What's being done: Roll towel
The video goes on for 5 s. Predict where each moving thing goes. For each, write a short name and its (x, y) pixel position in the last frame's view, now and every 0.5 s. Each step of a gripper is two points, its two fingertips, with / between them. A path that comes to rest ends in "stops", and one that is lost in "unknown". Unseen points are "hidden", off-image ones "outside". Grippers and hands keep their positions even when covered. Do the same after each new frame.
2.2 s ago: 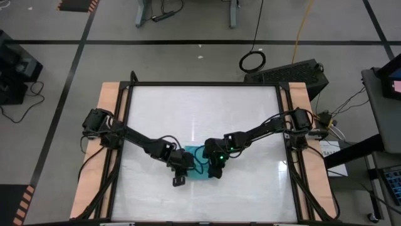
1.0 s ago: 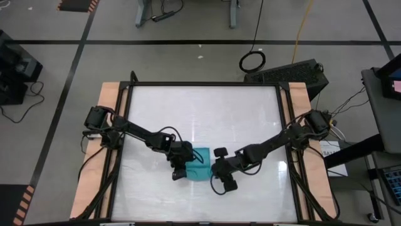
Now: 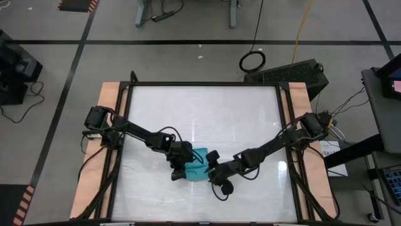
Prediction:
teal towel: (197, 164) (196, 164) (197, 166) (201, 168) (205, 172) (204, 169) stops
robot's left gripper: (185, 177)/(185, 177) (186, 178)/(186, 179) (185, 179)/(184, 180) (185, 176)/(184, 177) (185, 176)/(185, 178) (190, 168)/(189, 176) (191, 172)/(187, 180) (192, 172)/(187, 182) (192, 168)/(190, 175) (193, 174)/(193, 175) (194, 174)/(194, 175)
robot's right gripper: (208, 180)/(205, 172) (207, 174)/(205, 167) (208, 171)/(207, 170) (212, 180)/(212, 180) (215, 181)/(216, 181) (216, 178)/(216, 177) (214, 175)/(214, 174) (213, 174)/(214, 174) (212, 174)/(213, 174) (214, 173)/(215, 168) (220, 178)/(218, 169)

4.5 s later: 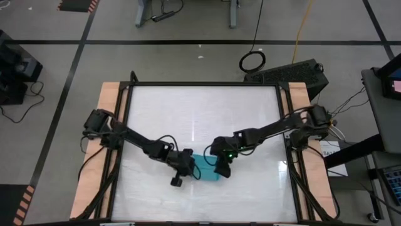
robot's left gripper: (193, 174)/(193, 175) (194, 174)/(194, 175) (193, 171)/(193, 171) (194, 170)/(194, 170) (196, 167)/(196, 170) (196, 159)/(195, 165) (195, 166)/(192, 174) (196, 165)/(193, 172) (195, 164)/(194, 171) stops
robot's right gripper: (214, 173)/(215, 168) (220, 178)/(218, 169) (216, 183)/(215, 173) (217, 176)/(216, 167) (217, 172)/(218, 168) (217, 176)/(217, 175) (218, 175)/(218, 174) (218, 175)/(218, 174) (219, 173)/(219, 168) (218, 173)/(217, 165) (217, 178)/(216, 171)

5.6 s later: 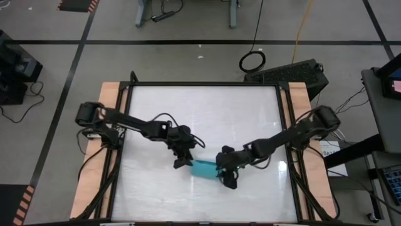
robot's left gripper: (193, 161)/(193, 166) (183, 134)/(183, 141) (157, 118)/(158, 125) (151, 123)/(153, 128) (152, 126)/(154, 131) stops
robot's right gripper: (216, 176)/(216, 170) (231, 154)/(230, 147) (259, 129)/(259, 122) (265, 127)/(265, 122) (259, 134)/(259, 130) (256, 133)/(257, 129) stops

